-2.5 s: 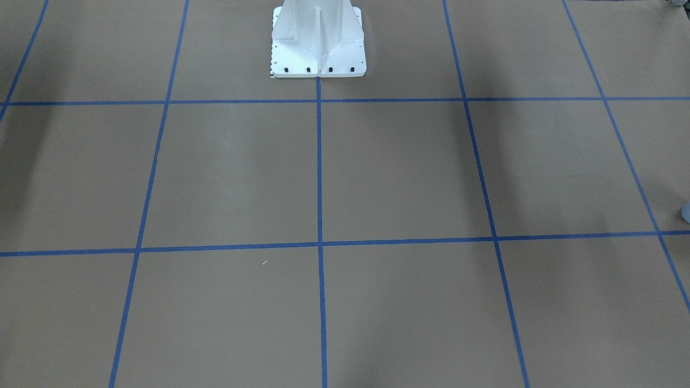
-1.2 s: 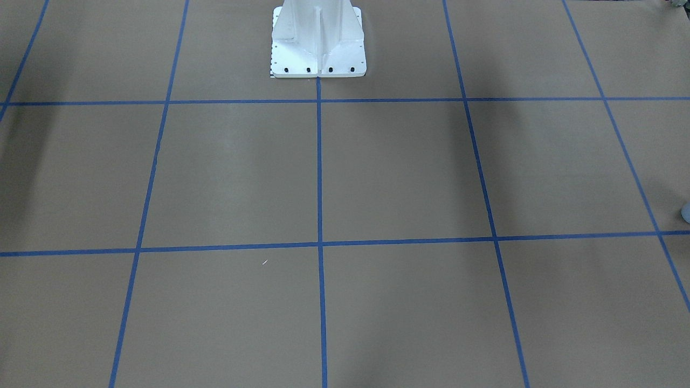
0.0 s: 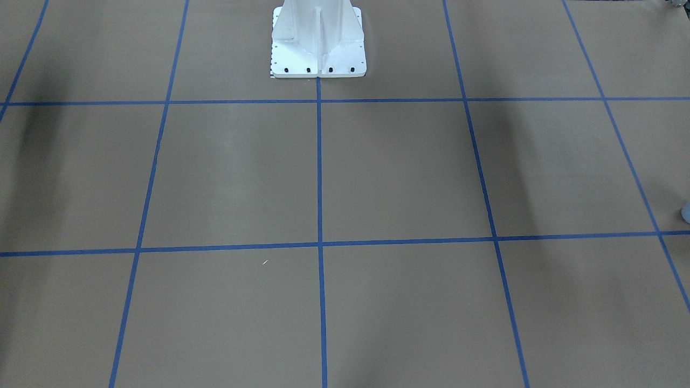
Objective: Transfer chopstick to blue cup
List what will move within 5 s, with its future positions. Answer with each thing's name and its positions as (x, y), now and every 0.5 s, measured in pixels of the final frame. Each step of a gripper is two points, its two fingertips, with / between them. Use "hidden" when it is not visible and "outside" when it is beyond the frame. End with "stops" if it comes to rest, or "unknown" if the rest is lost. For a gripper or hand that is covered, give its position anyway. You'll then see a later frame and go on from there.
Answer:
blue cup: (688, 211) (688, 211) (688, 211) (688, 211) (687, 211) (682, 211) (661, 209) (578, 203) (492, 193) (395, 172) (327, 155)
robot's left gripper: outside outside outside outside/(673, 198) outside/(662, 201) (672, 206)/(669, 206) (660, 202)/(657, 201) (593, 194)/(591, 193) (468, 193)/(466, 193) (352, 167)/(349, 167) (304, 158)/(301, 159)

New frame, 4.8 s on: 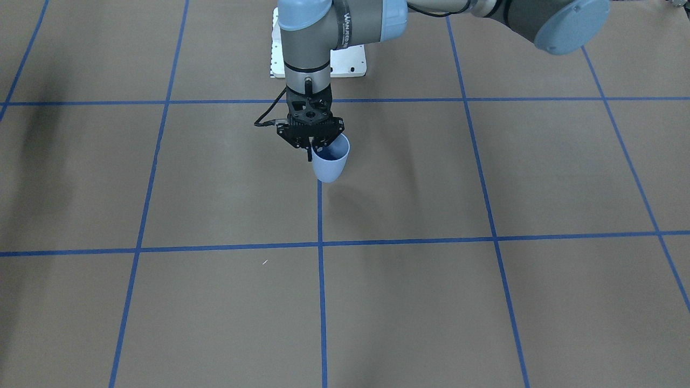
robot's left gripper: (309, 162)/(306, 162) (299, 153)/(297, 153) (300, 159)/(297, 159) (302, 161)/(298, 161) (309, 149)/(280, 148) (364, 142)/(318, 135) (537, 188)/(485, 174) outside/(638, 189) outside outside outside

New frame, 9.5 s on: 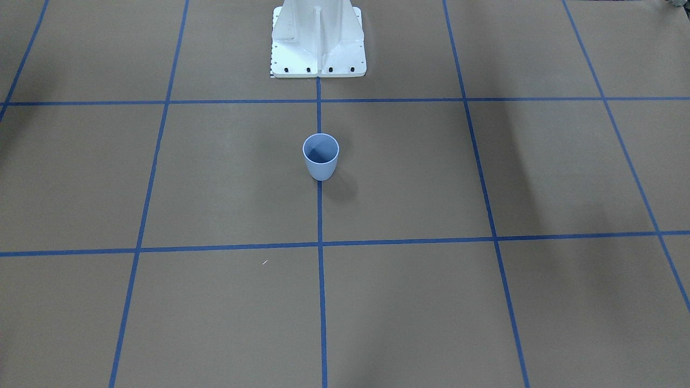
pink chopstick: hidden hidden hidden hidden (9, 235) (57, 213) (141, 174) (225, 135) (271, 117) (282, 119) (288, 124)
robot's right gripper: outside outside outside outside outside outside (121, 118)/(118, 121) (197, 91)/(195, 94) (230, 85)/(228, 88) (247, 86)/(245, 89) (260, 95)/(258, 98)

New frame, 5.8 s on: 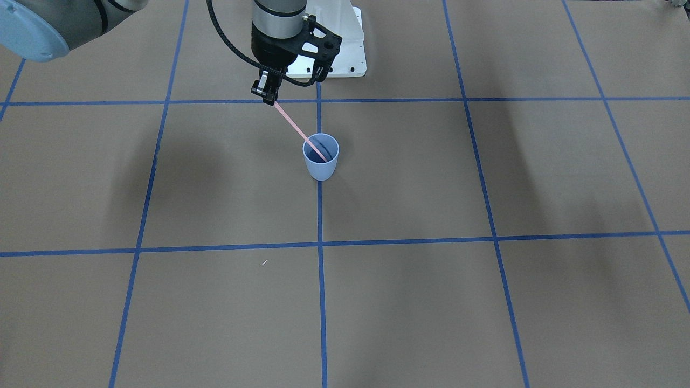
pink chopstick: (299, 130) (300, 135) (302, 141) stops
robot's right gripper: (267, 99)/(265, 102) (280, 103)/(279, 106) (290, 99)/(282, 118) (296, 84)/(286, 110) (277, 112)/(251, 142) (160, 179)/(113, 220) (7, 212)/outside outside outside outside outside

